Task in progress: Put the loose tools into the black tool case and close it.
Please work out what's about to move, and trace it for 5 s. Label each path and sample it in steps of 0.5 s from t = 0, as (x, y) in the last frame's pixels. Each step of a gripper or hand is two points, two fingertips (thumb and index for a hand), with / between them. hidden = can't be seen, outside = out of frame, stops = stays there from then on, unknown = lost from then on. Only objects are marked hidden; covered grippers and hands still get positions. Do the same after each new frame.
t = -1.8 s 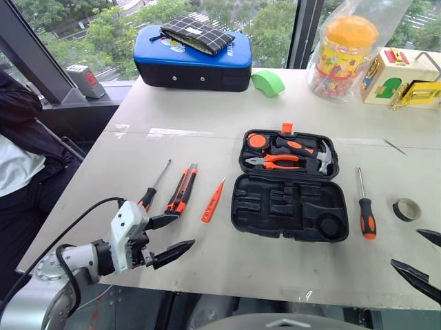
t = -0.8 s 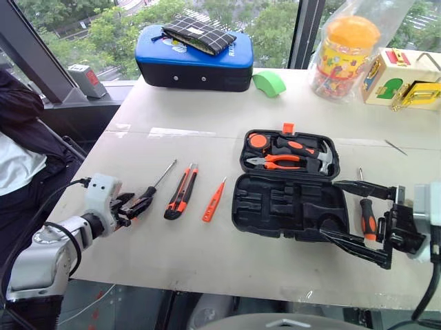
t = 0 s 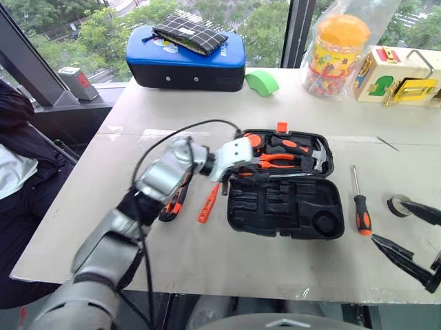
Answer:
black and orange screwdriver: (269, 177) (270, 179) (271, 182) (272, 187) stops
black and orange screwdriver: (360, 204) (361, 204) (361, 204) (361, 204) (361, 204) (361, 204) (362, 204) (360, 204) (361, 203) (364, 202) (343, 199)
left gripper: (257, 175)/(258, 185) (259, 177)/(259, 187) (261, 179)/(260, 189) (263, 183)/(263, 193) (266, 186)/(266, 196) (268, 188)/(270, 200) (272, 182)/(275, 191) (273, 182)/(275, 187) (270, 181)/(272, 195) (267, 174)/(272, 204) (243, 183)/(248, 219)
right gripper: (401, 203)/(371, 236) (406, 205)/(375, 239) (411, 208)/(379, 242) (413, 209)/(381, 244) (412, 211)/(380, 245) (411, 213)/(379, 247) (408, 213)/(376, 246) (400, 210)/(368, 240) (391, 207)/(365, 231) (381, 207)/(368, 222) (357, 200)/(352, 212)

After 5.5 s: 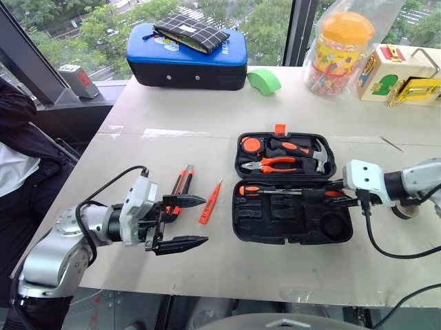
orange voltage tester pen: (210, 204) (211, 203) (210, 203) (208, 204) (209, 204) (211, 201) (215, 198) (221, 184) (235, 192) (252, 206) (252, 211)
left gripper: (206, 201)/(209, 239) (207, 199)/(209, 238) (206, 199)/(210, 236) (204, 203)/(207, 239) (156, 174)/(183, 184) (183, 187)/(210, 198) (201, 196)/(221, 204) (215, 186)/(224, 190) (234, 190)/(239, 195) (255, 199)/(256, 207) (254, 202)/(254, 217)
right gripper: (324, 188)/(324, 202) (322, 191)/(323, 205) (316, 179)/(315, 189) (304, 192)/(302, 199) (306, 181)/(298, 205) (319, 192)/(310, 231) (331, 197)/(320, 243) (334, 199)/(322, 245) (344, 203)/(330, 247) (355, 207)/(340, 250) (357, 207)/(342, 249)

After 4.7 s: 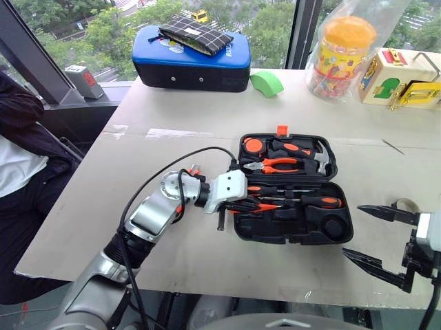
orange voltage tester pen: (255, 208) (249, 213) (251, 206) (251, 201) (250, 197) (250, 195) (248, 195) (256, 197) (265, 203) stops
left gripper: (259, 201)/(260, 209) (250, 204)/(251, 223) (249, 201)/(250, 208) (254, 201)/(254, 214) (250, 190)/(253, 212) (253, 178)/(250, 197) (247, 184)/(240, 195) (252, 191)/(251, 198) (261, 199)/(263, 205) stops
right gripper: (357, 207)/(342, 250) (356, 206)/(341, 249) (354, 206)/(339, 248) (354, 206)/(338, 248) (355, 204)/(337, 245) (353, 203)/(334, 244) (352, 203)/(333, 244) (352, 206)/(333, 245) stops
hand on the left: outside outside outside outside outside outside outside (7, 232)/(2, 246) (10, 233)/(6, 245) (14, 229)/(10, 241) (14, 229)/(10, 241)

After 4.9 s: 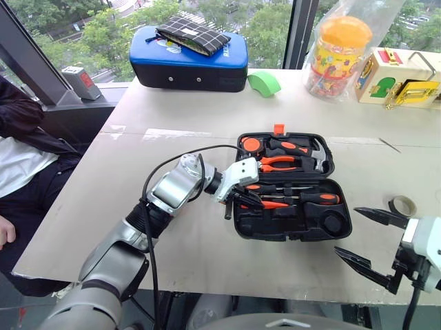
left gripper: (262, 201)/(263, 207) (261, 197)/(261, 201) (264, 193)/(264, 197) (269, 190)/(268, 194) (268, 192)/(268, 196) (266, 197)/(265, 202) (269, 193)/(268, 197) (268, 192)/(268, 196) (261, 197)/(261, 201) (265, 197)/(264, 202) (275, 186)/(268, 192)
hand on the left: (14, 229)/(10, 241) (14, 229)/(11, 241) (14, 229)/(11, 241) (13, 230)/(10, 242) (14, 230)/(11, 242) (14, 229)/(12, 241) (13, 231)/(11, 243) (15, 232)/(12, 244) (16, 230)/(13, 242) (20, 225)/(18, 238) (21, 225)/(19, 237)

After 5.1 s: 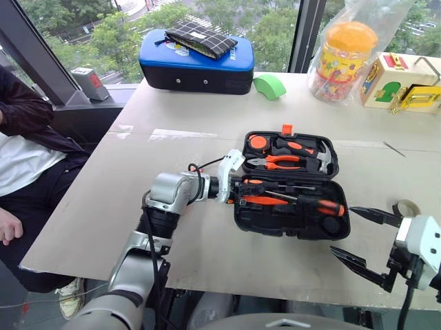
black and orange screwdriver: (306, 201) (304, 205) (300, 204) (300, 200) (299, 197) (298, 196) (298, 196) (302, 197) stops
orange and black utility knife: (185, 192) (182, 193) (180, 193) (179, 193) (178, 194) (178, 195) (178, 194) (183, 192) (232, 193) (276, 215) (282, 220)
left gripper: (278, 184)/(269, 190) (277, 183)/(274, 188) (256, 199)/(255, 203) (252, 200)/(252, 204) (248, 201)/(249, 205) (246, 202)/(247, 207) (185, 177)/(201, 182) (177, 191)/(195, 197) (228, 188)/(231, 206) (267, 207)/(270, 228) (276, 209)/(281, 231)
right gripper: (349, 208)/(330, 247) (338, 200)/(321, 241) (322, 200)/(320, 206) (314, 196)/(313, 202) (307, 193)/(306, 198) (300, 192)/(299, 197) (308, 167)/(300, 197) (314, 186)/(308, 233) (345, 202)/(335, 248) (363, 209)/(349, 255) (364, 215)/(349, 262)
hand on the left: (21, 225)/(19, 237) (17, 226)/(14, 239) (15, 229)/(12, 241) (15, 230)/(12, 242) (14, 231)/(11, 243) (13, 231)/(10, 243) (14, 232)/(11, 244) (21, 225)/(18, 237) (22, 223)/(20, 235) (20, 225)/(17, 237) (27, 218)/(26, 230)

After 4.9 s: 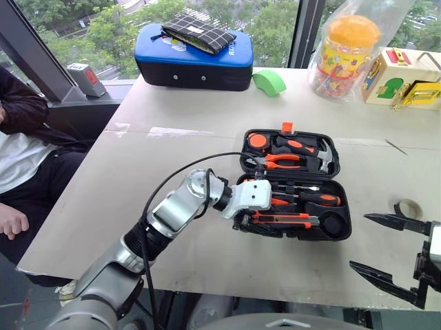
black and orange screwdriver: (278, 186) (278, 186) (280, 186) (279, 187) (276, 186) (272, 186) (273, 186) (274, 186) (272, 183) (269, 178) (266, 174)
black and orange screwdriver: (302, 197) (302, 197) (305, 197) (303, 198) (301, 197) (299, 196) (299, 196) (300, 197) (298, 193) (295, 188) (291, 182)
orange voltage tester pen: (267, 201) (267, 201) (269, 200) (268, 202) (265, 202) (263, 201) (263, 201) (264, 201) (263, 198) (260, 192) (257, 187)
orange and black utility knife: (282, 220) (281, 222) (283, 219) (280, 222) (278, 221) (276, 220) (276, 221) (277, 221) (276, 217) (273, 210) (270, 203)
black tape roll: (408, 210) (408, 210) (409, 211) (409, 212) (406, 210) (390, 201) (365, 208) (337, 220) (330, 219) (325, 212) (321, 206)
black tool case: (292, 185) (292, 185) (295, 186) (293, 186) (290, 186) (288, 185) (288, 185) (289, 186) (287, 181) (284, 173) (281, 165)
left gripper: (274, 209)/(281, 234) (283, 210)/(281, 217) (281, 223)/(285, 232) (268, 201)/(271, 215) (272, 195)/(277, 229) (275, 191)/(280, 231) (269, 189)/(276, 227) (263, 187)/(271, 221) (252, 172)/(258, 201) (244, 154)/(248, 181) (236, 136)/(238, 160)
right gripper: (364, 215)/(349, 263) (364, 212)/(349, 258) (367, 216)/(351, 259) (392, 200)/(365, 230) (399, 200)/(386, 215) (387, 190)/(378, 204) (363, 196)/(353, 216) (338, 207)/(326, 232) (335, 196)/(321, 220) (331, 170)/(322, 184) (327, 143)/(323, 149)
hand on the left: (27, 218)/(25, 230) (30, 217)/(28, 229) (32, 217)/(30, 230) (30, 220)/(29, 233) (30, 222)/(29, 235) (39, 221)/(35, 235) (44, 215)/(40, 227) (48, 209)/(45, 218) (49, 208)/(47, 217) (44, 213)/(41, 221) (40, 218)/(36, 226)
hand on the right: (1, 105)/(2, 113) (1, 100)/(2, 110) (5, 97)/(7, 107) (4, 91)/(10, 104) (7, 90)/(16, 102) (3, 95)/(12, 108) outside outside outside outside outside

